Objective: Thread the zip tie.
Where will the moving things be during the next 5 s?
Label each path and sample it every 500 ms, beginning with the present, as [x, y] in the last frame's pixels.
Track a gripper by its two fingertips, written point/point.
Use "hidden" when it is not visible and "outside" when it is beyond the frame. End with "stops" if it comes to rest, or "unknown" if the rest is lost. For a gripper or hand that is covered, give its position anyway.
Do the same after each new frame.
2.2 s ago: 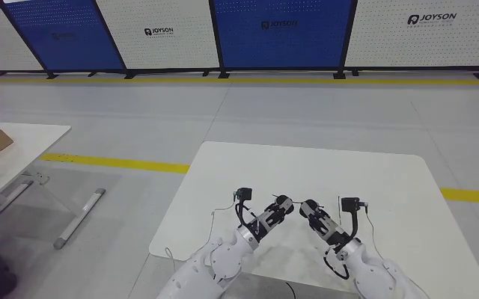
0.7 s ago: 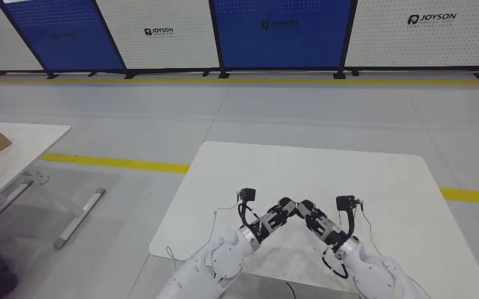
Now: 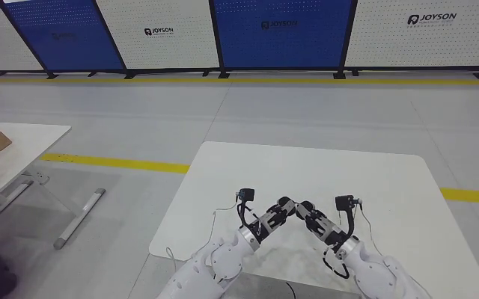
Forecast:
black zip tie: [297, 203] [298, 203] [299, 203] [300, 203] [301, 203] [303, 204] [306, 202] [306, 202] [306, 199] stops
robot's right gripper: [296, 205]/[296, 205] [297, 204]/[304, 203] [303, 202]/[303, 202] [302, 202]/[303, 202] [301, 203]/[309, 201] [307, 200]/[307, 200] [310, 199]/[310, 199] [312, 198]/[312, 198] [311, 198]/[312, 198] [317, 202]/[335, 201] [316, 205]/[342, 200]

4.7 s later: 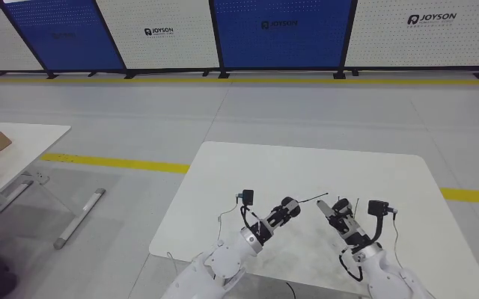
robot's right gripper: [317, 202]/[337, 202] [313, 207]/[342, 200] [304, 208]/[332, 200] [303, 201]/[313, 198] [301, 201]/[313, 197] [304, 199]/[310, 198] [306, 201]/[306, 201] [304, 203]/[304, 203] [303, 204]/[303, 204] [302, 206]/[308, 203] [300, 208]/[313, 202]

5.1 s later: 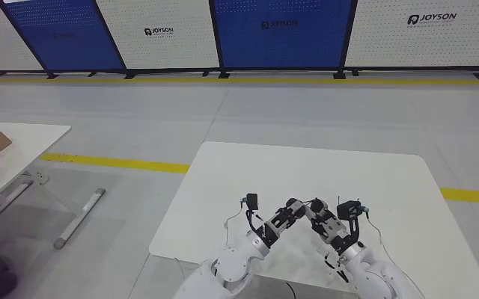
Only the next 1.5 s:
black zip tie: [307, 202] [308, 204] [306, 203] [297, 197]
robot's right gripper: [301, 207]/[312, 203] [304, 205]/[307, 204] [304, 204]/[304, 204] [309, 201]/[310, 201]

